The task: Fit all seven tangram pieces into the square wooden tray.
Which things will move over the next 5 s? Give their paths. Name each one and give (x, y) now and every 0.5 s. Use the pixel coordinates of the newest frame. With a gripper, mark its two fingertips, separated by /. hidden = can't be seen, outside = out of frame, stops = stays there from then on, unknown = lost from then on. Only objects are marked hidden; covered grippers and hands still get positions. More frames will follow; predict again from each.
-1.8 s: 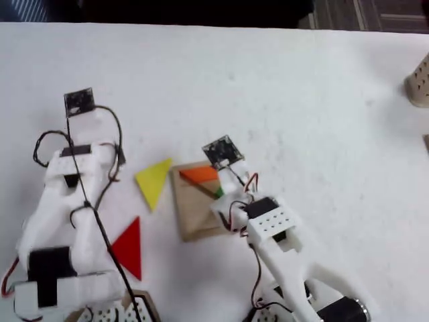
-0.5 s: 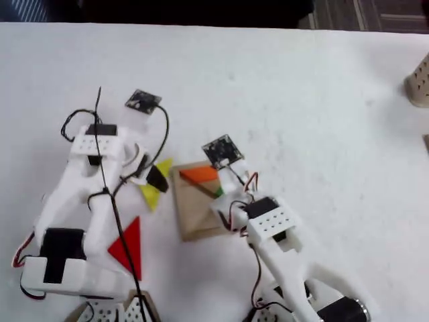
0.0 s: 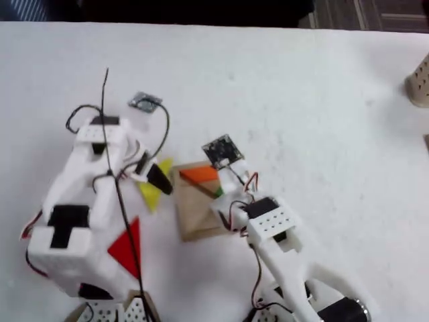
yellow triangle: (153, 182) (153, 182) (152, 182) (157, 183) (154, 182) (152, 179) (152, 179) (150, 180) (143, 182) (131, 184) (131, 184)
left gripper: (139, 181)/(170, 194) (135, 178)/(162, 193) (140, 183)/(165, 195) (145, 187)/(166, 197) (142, 182)/(165, 191) (138, 178)/(162, 180) (138, 177)/(174, 180) (136, 175)/(164, 181) (129, 174)/(157, 180) (114, 175)/(144, 173) (116, 177)/(128, 178)

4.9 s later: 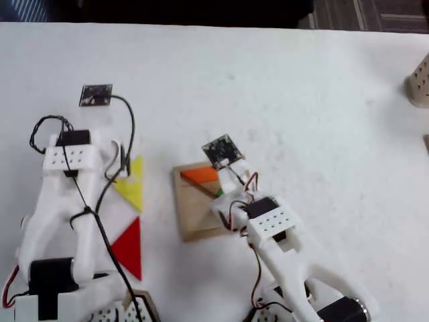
left gripper: (117, 176)/(129, 176) (112, 180)/(124, 183) (109, 185)/(119, 191) (106, 194)/(116, 201) (104, 201)/(113, 208) (105, 201)/(117, 204) (101, 199)/(113, 200) (103, 192)/(115, 194) (109, 188)/(136, 192) (111, 187)/(155, 193) (112, 187)/(151, 193)

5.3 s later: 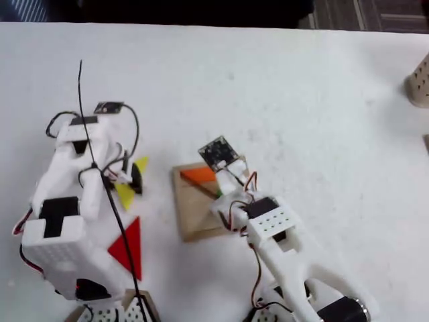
yellow triangle: (129, 180) (128, 180) (127, 181) (122, 182) (119, 184) (116, 188) (114, 194) (112, 201) stops
left gripper: (113, 188)/(141, 194) (112, 180)/(140, 188) (110, 174)/(139, 184) (105, 175)/(138, 185) (103, 176)/(134, 186) (104, 179)/(129, 189) (106, 183)/(127, 190) (109, 186)/(125, 192) (87, 184)/(136, 184) (75, 184)/(111, 184) (75, 184)/(87, 187)

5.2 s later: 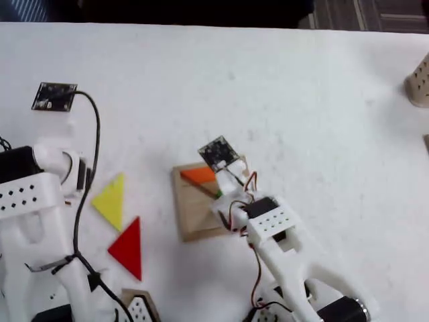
left gripper: (75, 184)/(87, 187) (84, 213)/(96, 220) (46, 178)/(64, 176) (16, 150)/(38, 142) outside outside outside (0, 176)/(1, 168) (14, 184)/(21, 176) (29, 198)/(43, 191) (12, 213)/(24, 205)
right gripper: (228, 216)/(237, 209) (228, 216)/(237, 209) (228, 216)/(237, 209) (228, 216)/(237, 209) (228, 216)/(237, 209) (228, 216)/(237, 209) (228, 216)/(237, 209) (228, 216)/(237, 209) (227, 217)/(236, 210) (219, 221)/(228, 214) (168, 222)/(175, 213)

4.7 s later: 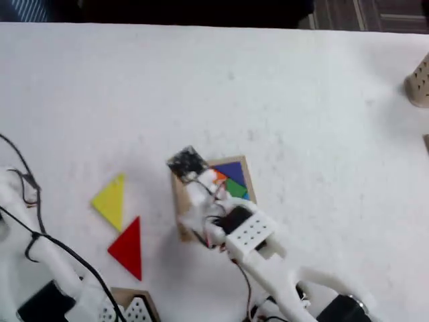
yellow triangle: (112, 202) (112, 202) hidden hidden hidden (115, 203) (114, 202) (113, 202) (111, 202) (123, 198) (134, 193)
left gripper: (19, 205)/(31, 197) (8, 219)/(19, 211) (3, 224)/(13, 216) outside outside outside outside outside outside outside outside
right gripper: (206, 228)/(214, 221) (142, 217)/(149, 209) (118, 216)/(125, 207) (131, 209)/(138, 201) (143, 202)/(151, 194) (156, 195)/(164, 187) (145, 203)/(153, 194) (135, 211)/(142, 201) (124, 219)/(131, 209) (139, 218)/(146, 207) (154, 217)/(161, 206)

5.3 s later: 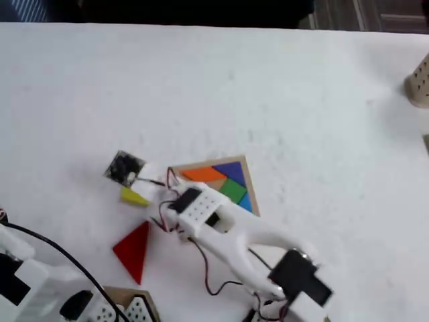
yellow triangle: (141, 191) (135, 190) (129, 190) (127, 189) (127, 188) hidden hidden (146, 199) (148, 199) (151, 200) (151, 200)
right gripper: (164, 216)/(170, 205) (146, 212)/(153, 203) (129, 212)/(138, 202) (121, 213)/(133, 202) (121, 210)/(138, 195) (120, 207)/(142, 187) (124, 208)/(145, 185) (133, 212)/(152, 186) (137, 213)/(156, 187) (141, 213)/(160, 186) (142, 223)/(169, 179)

